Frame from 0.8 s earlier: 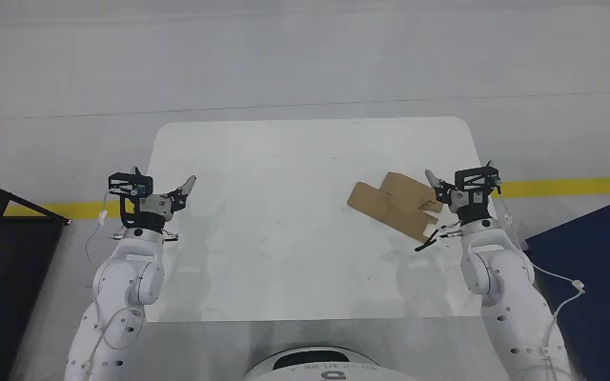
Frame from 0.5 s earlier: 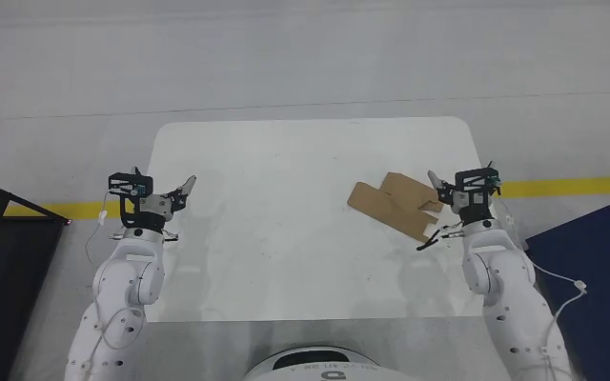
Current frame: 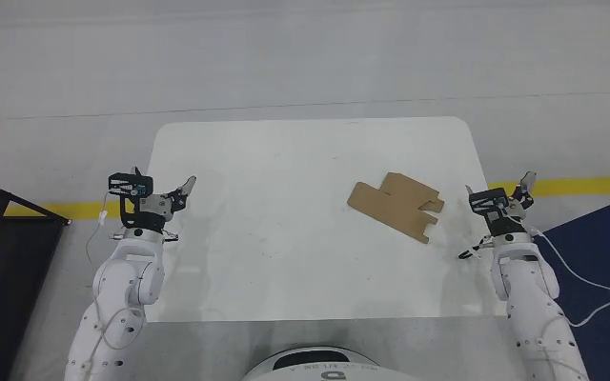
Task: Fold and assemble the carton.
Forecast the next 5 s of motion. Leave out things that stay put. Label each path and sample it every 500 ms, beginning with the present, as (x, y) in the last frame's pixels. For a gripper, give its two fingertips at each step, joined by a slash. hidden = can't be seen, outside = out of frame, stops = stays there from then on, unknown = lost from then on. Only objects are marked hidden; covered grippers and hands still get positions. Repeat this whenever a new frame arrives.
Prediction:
flat brown cardboard carton: (397, 205) (397, 205) (397, 205) (397, 205) (395, 203) (403, 184) (409, 168) (411, 144) (405, 117) (393, 108) (372, 104)
robot's right gripper: (464, 187)/(529, 171) (453, 215)/(508, 191) (435, 236)/(457, 211) (435, 231)/(448, 208) (425, 221)/(428, 209) (418, 210)/(418, 209) (435, 192)/(435, 191) (438, 185)/(438, 184) (445, 141)/(445, 141) (430, 142)/(430, 142) (421, 145)/(421, 145)

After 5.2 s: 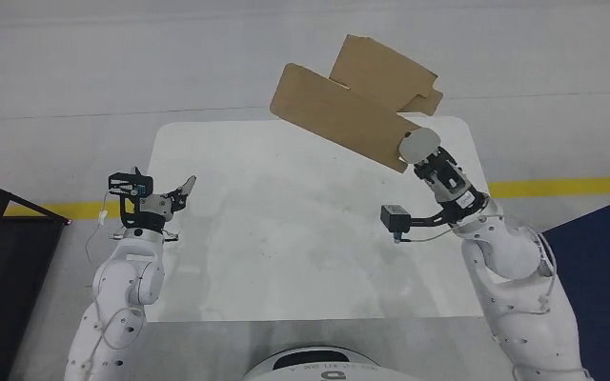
flat brown cardboard carton: (360, 100) (327, 104) (316, 109) (310, 105) (287, 119) (281, 122) (303, 108) (310, 100) (351, 83) (352, 64) (346, 64)
robot's right gripper: (405, 134)/(406, 134) (364, 157)/(365, 157) (327, 176)/(327, 176) (319, 173)/(319, 173) (317, 175)/(318, 175) (297, 178)/(297, 178) (320, 163)/(321, 162) (328, 159)/(329, 158) (371, 127)/(372, 126) (386, 108)/(386, 107) (377, 108)/(377, 108)

